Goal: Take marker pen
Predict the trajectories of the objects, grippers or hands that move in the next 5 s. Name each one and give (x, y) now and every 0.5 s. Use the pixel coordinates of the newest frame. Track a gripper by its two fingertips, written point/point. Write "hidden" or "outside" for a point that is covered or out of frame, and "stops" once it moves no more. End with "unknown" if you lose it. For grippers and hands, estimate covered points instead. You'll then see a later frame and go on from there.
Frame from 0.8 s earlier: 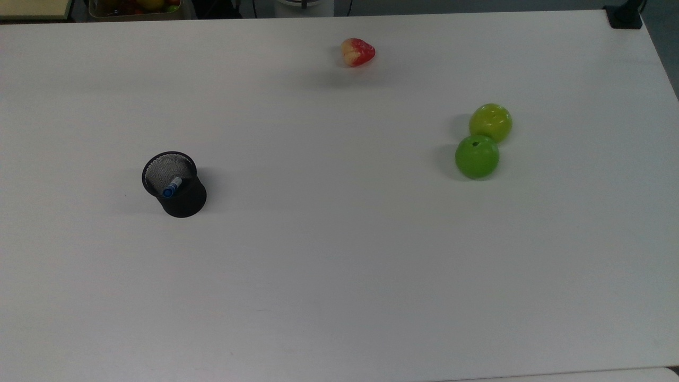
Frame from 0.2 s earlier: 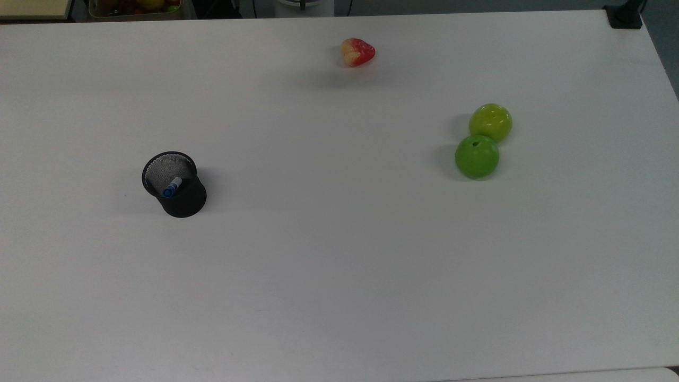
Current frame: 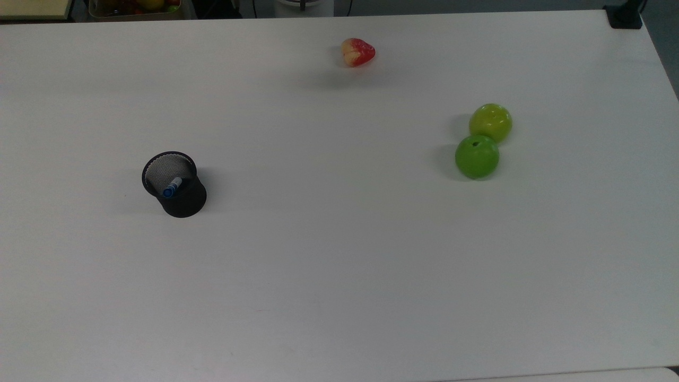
blue and white marker pen: (174, 186) (174, 186) (174, 186) (174, 186) (174, 186) (174, 186) (172, 186) (170, 186) (169, 186) (162, 181) (148, 166)
gripper: (241, 2)/(301, 6) (236, 9)/(295, 13) (191, 70)/(249, 79) (141, 124)/(197, 134) (122, 162)/(177, 173) (131, 186)/(179, 194) (151, 195)/(172, 198) (156, 196)/(168, 198) (156, 196)/(166, 198) (150, 195)/(161, 197) (132, 171)/(143, 173)

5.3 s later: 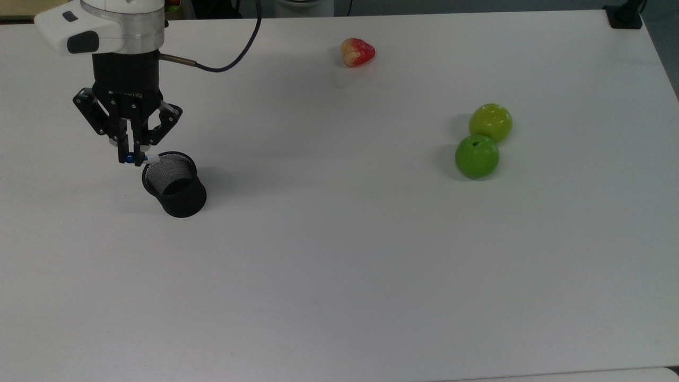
blue and white marker pen: (141, 155) (154, 147) (236, 131) (290, 122) (320, 127) (328, 133) (332, 142) stops
gripper: (126, 160)/(138, 163) (141, 157)/(153, 159) (227, 142)/(238, 142) (287, 134)/(297, 134) (322, 149)/(331, 148) (327, 154)/(336, 153) (329, 156)/(343, 154) (316, 155)/(357, 151) (312, 155)/(359, 150) (289, 126)/(341, 123) (246, 52)/(305, 55)

